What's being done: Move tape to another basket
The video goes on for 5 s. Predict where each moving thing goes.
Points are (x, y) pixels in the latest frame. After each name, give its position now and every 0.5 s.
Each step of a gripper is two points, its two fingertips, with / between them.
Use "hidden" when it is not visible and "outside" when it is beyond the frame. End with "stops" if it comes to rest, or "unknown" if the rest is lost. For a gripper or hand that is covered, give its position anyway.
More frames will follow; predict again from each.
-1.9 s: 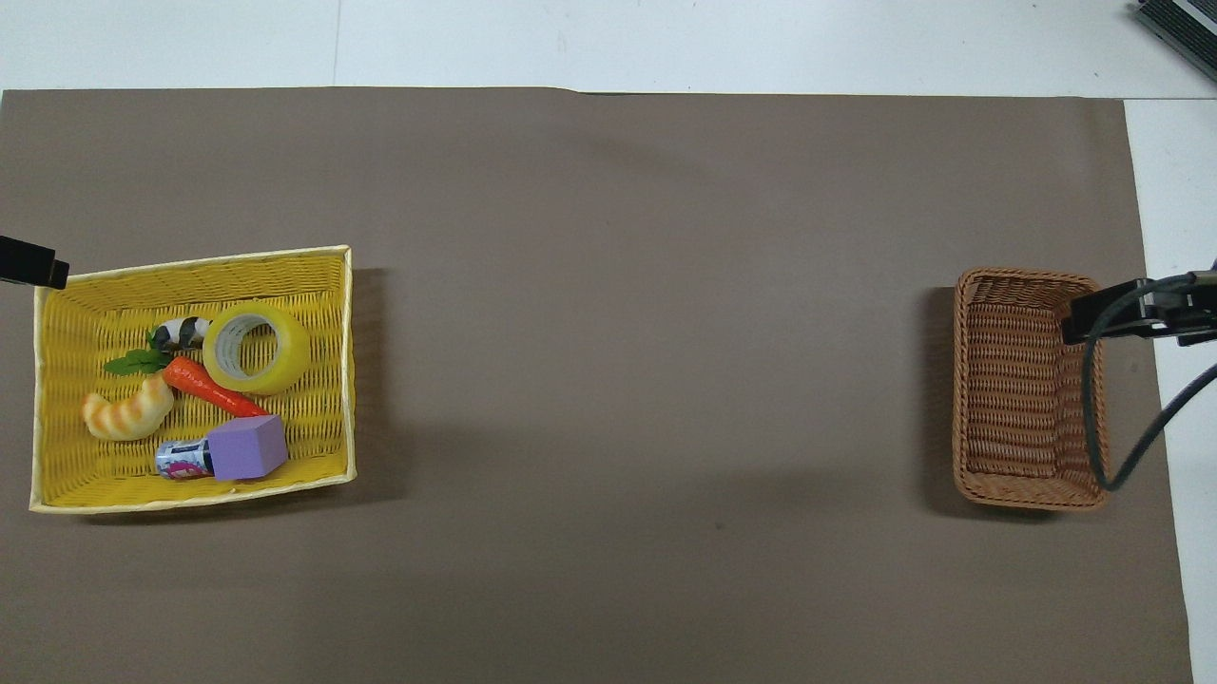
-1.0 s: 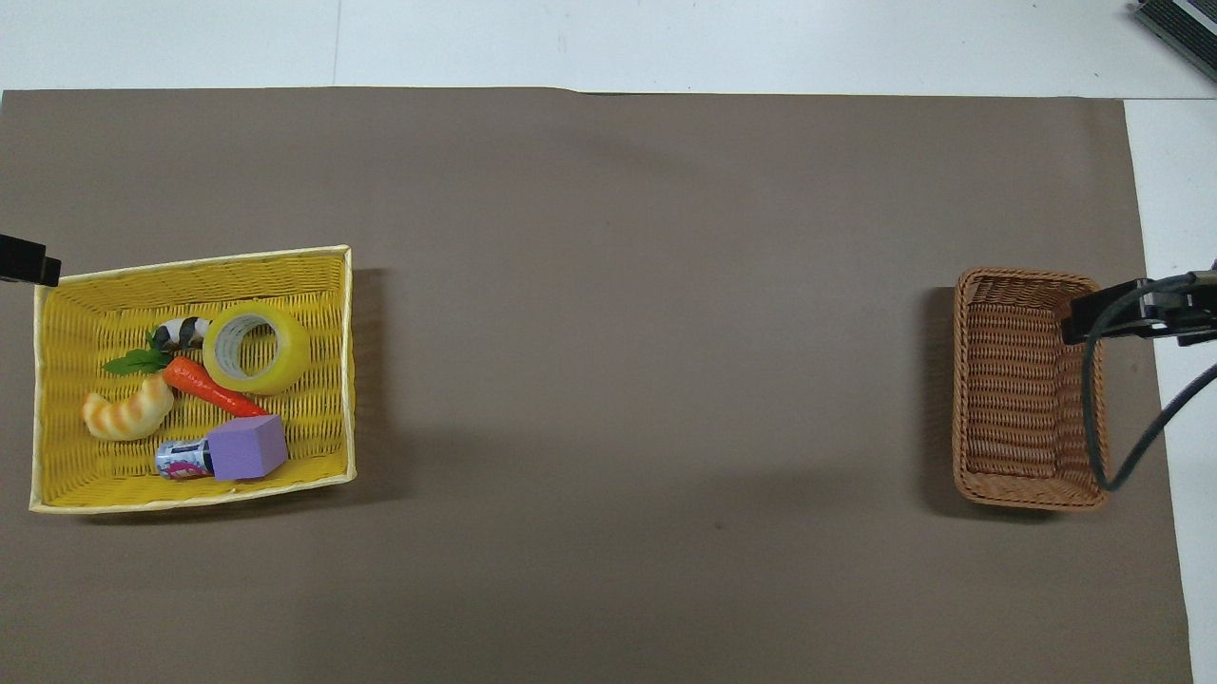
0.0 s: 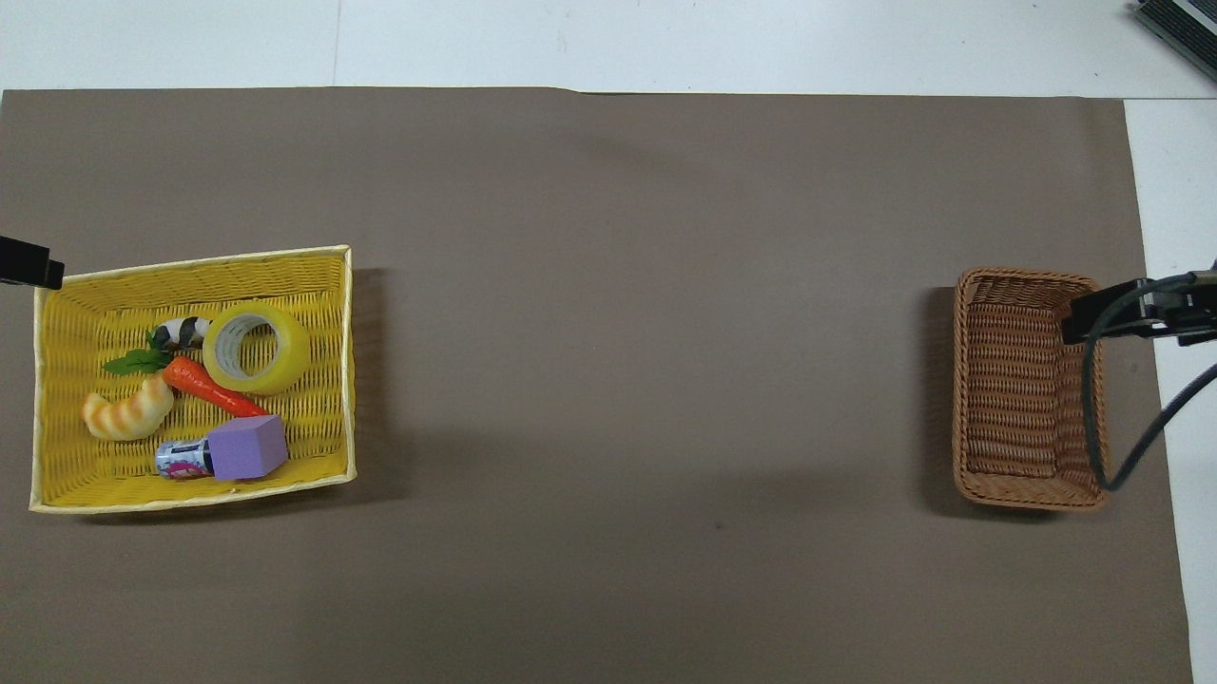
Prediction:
yellow tape roll: (257, 350) (257, 350) (257, 350) (257, 350) (257, 350) (257, 350) (251, 332) (268, 317) (348, 316) (456, 336) (540, 369)
robot's left gripper: (46, 273)/outside (56, 281)/outside (111, 284)/(10, 276) (177, 293)/(90, 285) (232, 319)/(158, 313) (242, 339)/(185, 334) (225, 335)/(209, 334) (209, 307)/(191, 305) (317, 309)/(300, 307) (424, 332)/(407, 331) (509, 367)/(491, 366)
robot's right gripper: (1181, 332)/(1073, 330) (1181, 332)/(1073, 330) (1181, 332)/(1073, 330) (1187, 339)/(1079, 336) (1190, 339)/(1081, 336) (1191, 340)/(1083, 337) (1191, 340)/(1083, 338) (1162, 338)/(1071, 334) (1061, 377)/(983, 377) (899, 406)/(841, 407) (769, 410)/(722, 406)

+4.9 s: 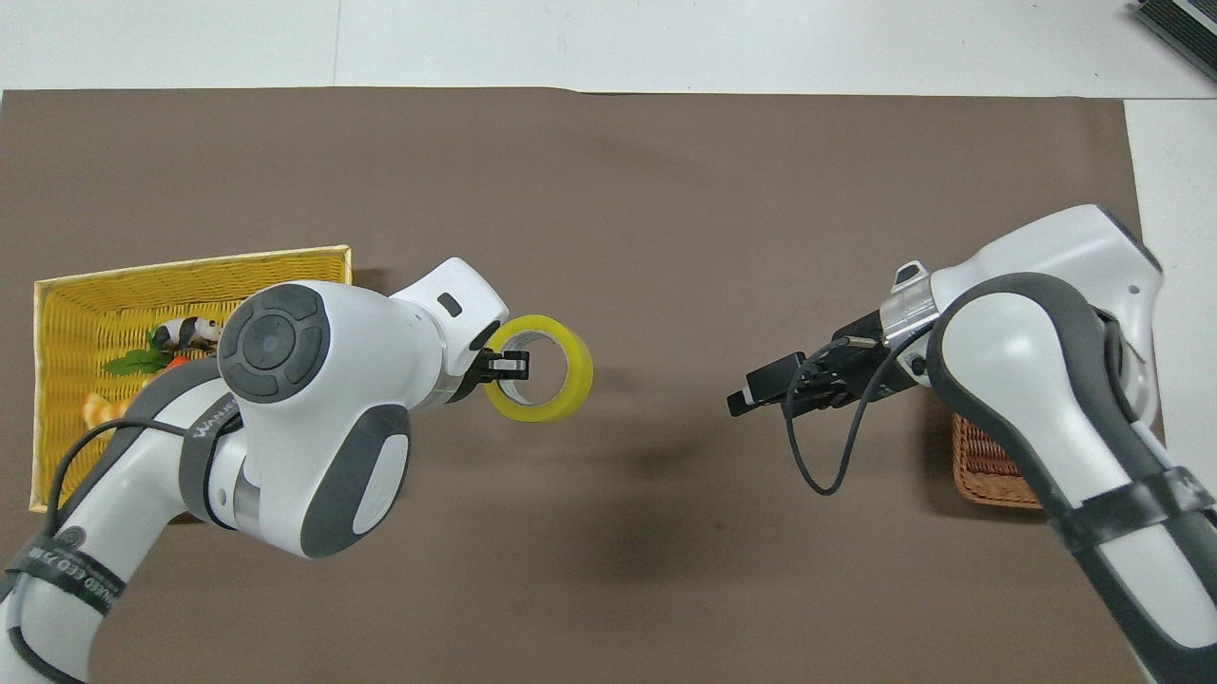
yellow tape roll: (538, 369) (550, 370) (556, 375) (562, 378) (566, 380) (569, 381) (572, 379) (587, 381) (656, 371) (715, 341) (786, 302)
robot's left gripper: (504, 365)/(487, 365) (514, 368)/(497, 368) (522, 372)/(505, 372) (527, 376)/(510, 376) (534, 380)/(517, 380) (537, 380)/(520, 380) (536, 375)/(517, 376) (516, 342)/(447, 348) (369, 292)/(287, 292) (170, 247)/(67, 238) (67, 269)/outside
robot's right gripper: (781, 410)/(733, 406) (714, 392)/(684, 381) (646, 382)/(613, 371) (620, 382)/(585, 368) (605, 386)/(570, 374) (578, 385)/(569, 382) (571, 382)/(571, 382) (582, 388)/(582, 388) (652, 381)/(652, 381) (717, 347)/(717, 347) (784, 303)/(784, 303)

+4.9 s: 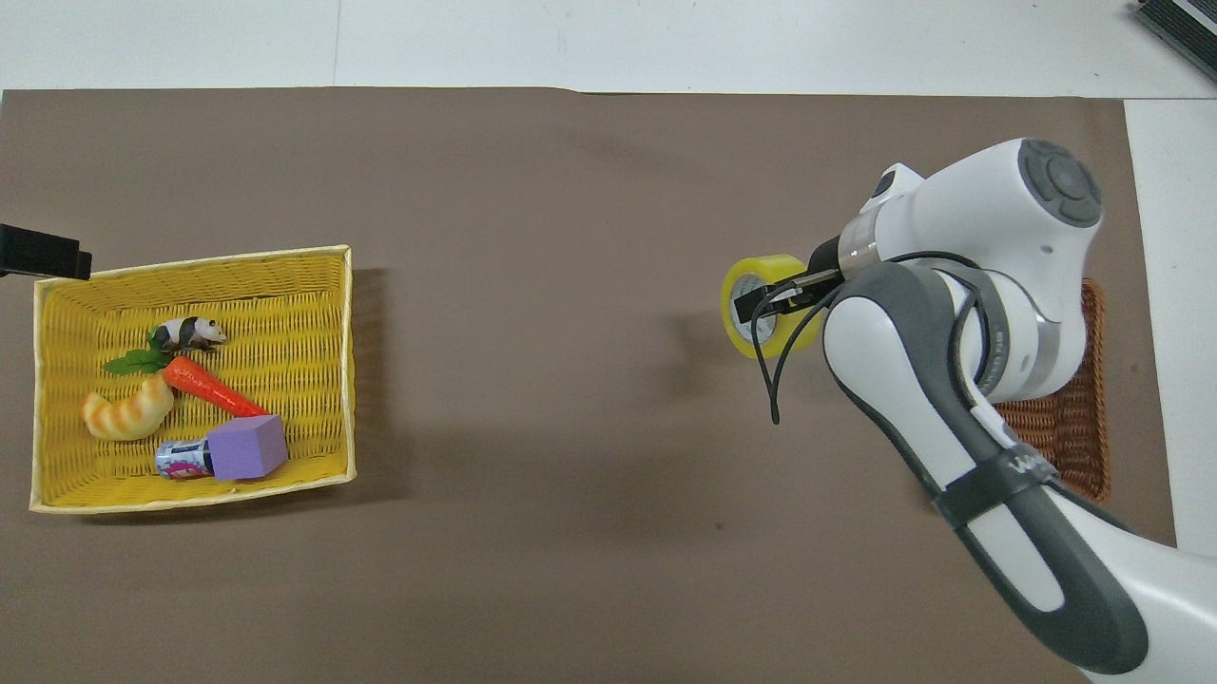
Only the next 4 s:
yellow tape roll: (772, 306) (892, 276) (970, 324) (1026, 370) (1020, 397) (1029, 388) stops
robot's right gripper: (774, 307)/(774, 307) (888, 278)/(888, 278) (967, 305)/(967, 305) (1048, 374)/(1048, 374) (1057, 393)/(1019, 401) (1097, 386)/(1021, 402) (1089, 331)/(1007, 351) (1076, 319)/(991, 318) (1163, 326)/(1062, 321)

